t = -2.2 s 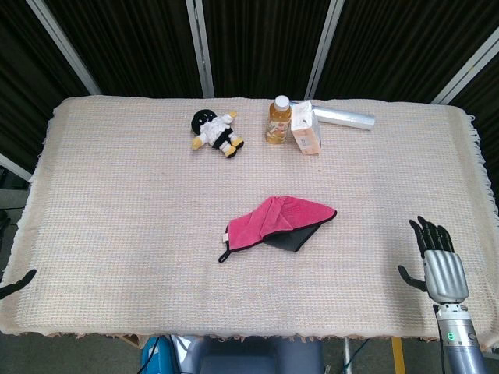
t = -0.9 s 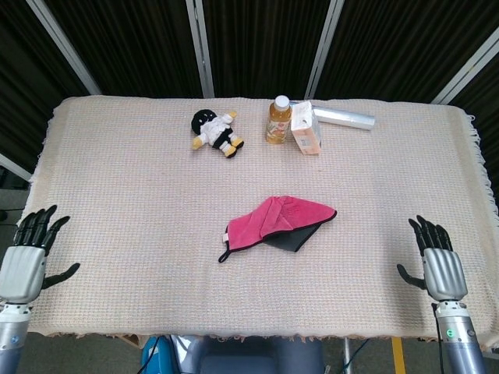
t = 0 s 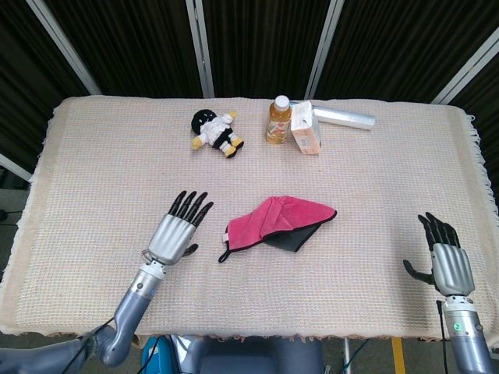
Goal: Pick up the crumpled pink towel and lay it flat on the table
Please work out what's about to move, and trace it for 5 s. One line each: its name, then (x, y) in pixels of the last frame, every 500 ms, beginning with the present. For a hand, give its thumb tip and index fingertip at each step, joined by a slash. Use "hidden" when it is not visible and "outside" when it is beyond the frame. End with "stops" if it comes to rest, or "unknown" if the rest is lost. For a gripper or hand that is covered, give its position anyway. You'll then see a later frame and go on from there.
pink towel with black trim: (278, 223) (278, 223) (279, 222) (280, 222) (280, 222) (284, 220) (294, 209) (305, 192) (282, 180) (254, 172) (263, 174)
left robot hand: (197, 245)/(213, 203) (224, 248)/(244, 209) (233, 247)/(251, 213) (236, 244)/(249, 219) (237, 239)/(242, 229) (241, 219)/(245, 210) (277, 179)/(282, 169) (313, 162)/(319, 151) (292, 139)/(296, 129) (273, 132)/(278, 122) (294, 142)/(299, 132)
right robot hand: (404, 260)/(419, 216) (409, 257)/(427, 213) (408, 258)/(425, 214) (406, 259)/(423, 216) (405, 259)/(421, 216) (395, 256)/(409, 211) (362, 243)/(373, 197) (335, 236)/(345, 191) (333, 238)/(343, 194) (337, 238)/(347, 194) (343, 238)/(353, 194)

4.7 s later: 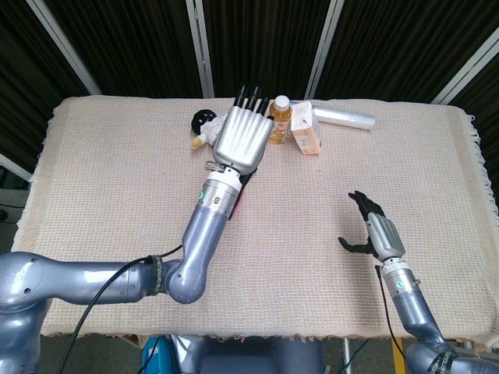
pink towel with black trim: (242, 170) (281, 178) (312, 185) (315, 191) (313, 189) (311, 182) (311, 182) (310, 180) (314, 184) (315, 185) (310, 179)
left robot hand: (267, 132)/(272, 122) (317, 151)/(322, 140) (351, 158)/(357, 147) (350, 161)/(356, 150) (348, 157)/(354, 146) (351, 154)/(357, 143) (351, 153)/(357, 143) (340, 145)/(346, 133) (346, 148)/(352, 137) (346, 151)/(352, 140) (334, 144)/(339, 134)
right robot hand: (339, 238)/(349, 194) (345, 238)/(356, 195) (327, 242)/(335, 203) (325, 233)/(333, 210) (317, 236)/(325, 216) (308, 233)/(317, 209) (313, 225)/(320, 200) (320, 222)/(339, 185) (313, 224)/(337, 190) (315, 220)/(337, 190) (327, 213)/(337, 188)

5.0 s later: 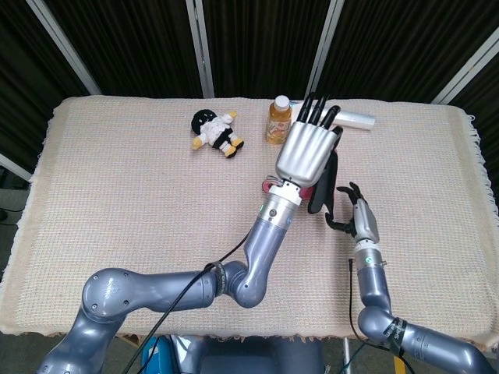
pink towel with black trim: (310, 178) (310, 180) (304, 182) (301, 184) (290, 176) (281, 169) (281, 158) (284, 159) (279, 192) (276, 208) (276, 216)
left robot hand: (334, 144)/(340, 133) (323, 146)/(327, 138) (310, 151)/(313, 144) (297, 153)/(300, 147) (260, 149)/(263, 142) (233, 145)/(235, 136) (232, 138)/(234, 129) (232, 145)/(234, 137) (217, 192)/(219, 185) (209, 231)/(210, 225) (210, 251)/(210, 246)
right robot hand: (326, 213)/(337, 189) (337, 209)/(342, 188) (343, 204)/(344, 196) (345, 199)/(346, 189) (348, 185)/(349, 175) (340, 165)/(341, 155) (335, 145)/(337, 135) (339, 152)/(340, 141) (341, 194)/(341, 185) (340, 227)/(341, 218) (338, 245)/(339, 236)

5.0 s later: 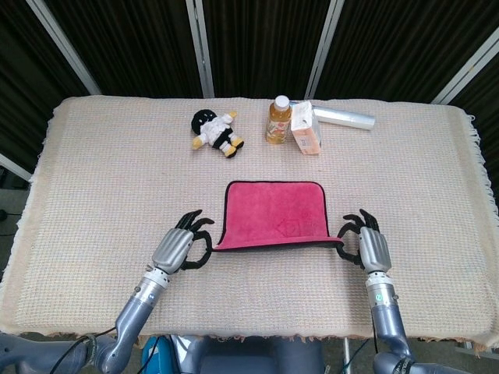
pink towel with black trim: (276, 217) (280, 217) (281, 227) (281, 227) (281, 227) (281, 227) (280, 230) (274, 236) (271, 239) stops
left robot hand: (210, 252)/(210, 247) (210, 261)/(212, 252) (203, 270)/(211, 237) (189, 275)/(200, 240) (215, 276)/(233, 255) (239, 281)/(253, 266) (234, 285)/(245, 274) (222, 289)/(231, 280) (213, 290)/(223, 273) (182, 283)/(195, 235) (108, 272)/(103, 220)
right robot hand: (338, 245)/(339, 237) (340, 252)/(340, 243) (339, 259)/(349, 220) (354, 265)/(369, 224) (358, 266)/(373, 223) (361, 265)/(377, 222) (359, 266)/(375, 223) (358, 267)/(374, 224) (358, 268)/(374, 224) (361, 265)/(374, 222) (370, 263)/(377, 221)

